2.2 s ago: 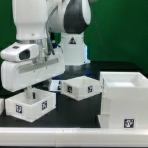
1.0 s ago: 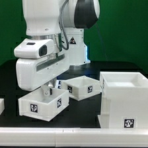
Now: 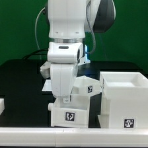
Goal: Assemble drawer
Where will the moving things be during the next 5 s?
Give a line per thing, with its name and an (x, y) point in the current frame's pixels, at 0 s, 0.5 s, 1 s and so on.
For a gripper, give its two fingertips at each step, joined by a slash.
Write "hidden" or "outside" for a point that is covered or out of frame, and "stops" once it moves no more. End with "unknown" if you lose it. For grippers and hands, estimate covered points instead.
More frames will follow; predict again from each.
white drawer with knob: (70, 111) (72, 113) (76, 113) (83, 113) (87, 117) (89, 117) (90, 117) (96, 117) (98, 117) stops
gripper: (67, 101)/(67, 101) (69, 101)/(69, 101) (71, 101)/(71, 101) (77, 102)/(78, 101) (78, 105)/(78, 105) (83, 107)/(83, 106) (81, 106)/(81, 106) (87, 107)/(87, 106) (87, 108)/(87, 106) (80, 102)/(80, 91) (61, 110)/(64, 97)

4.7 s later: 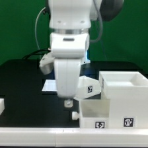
white drawer with knob: (98, 117) (98, 117) (103, 117) (107, 117) (111, 116) (112, 116) (119, 116) stops
gripper: (73, 101)/(74, 90) (60, 113)/(63, 100) (73, 115)/(76, 102) (87, 113)/(89, 101) (77, 112)/(80, 100) (78, 115)/(81, 101) (90, 114)/(94, 101) (86, 114)/(90, 101) (73, 110)/(78, 97) (72, 109)/(79, 97) (71, 73)/(82, 67)

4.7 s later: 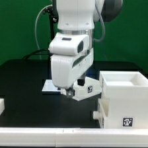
white drawer with knob: (81, 88) (81, 88) (81, 88) (81, 88) (81, 88) (81, 88) (81, 88) (81, 88) (81, 88) (72, 85) (64, 83)
gripper: (71, 95)/(80, 86) (71, 76)/(82, 70) (75, 71)/(87, 65) (76, 68)/(89, 63) (83, 73)/(97, 69) (82, 74)/(96, 71) (82, 86)/(95, 81) (84, 88)/(98, 83) (87, 87)/(96, 84) (90, 85)/(91, 85) (72, 80)/(73, 80)

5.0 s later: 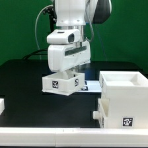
white drawer with knob: (64, 83) (64, 84) (65, 85) (66, 87) (74, 90) (81, 93) (85, 96) (86, 98) (89, 98) stops
gripper: (72, 80)/(73, 80) (73, 80)/(74, 80) (75, 82)/(75, 82) (71, 84)/(71, 84) (72, 86)/(72, 86) (80, 88)/(80, 88) (85, 90)/(85, 89) (86, 92)/(86, 92) (90, 93)/(90, 93) (87, 93)/(87, 92) (89, 93)/(89, 93)

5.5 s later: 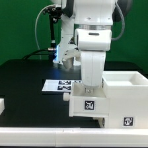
white drawer with knob: (89, 100) (88, 100) (91, 99) (89, 100) (93, 100) (94, 101) (94, 101) (94, 102) (95, 102) (99, 102) (102, 101)
gripper: (89, 93)/(89, 93) (87, 93)/(86, 93) (91, 92)/(91, 92) (89, 93)/(89, 92) (91, 93)/(90, 92) (93, 92)/(93, 92) (91, 92)/(91, 92) (89, 90)/(87, 82) (66, 80)/(67, 70) (60, 101)/(62, 90) (65, 102)/(66, 90)

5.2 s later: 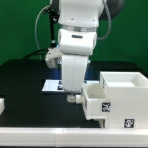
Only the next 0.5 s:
white drawer with knob: (103, 101) (116, 101)
gripper: (71, 100)/(72, 88) (86, 97)/(86, 86)

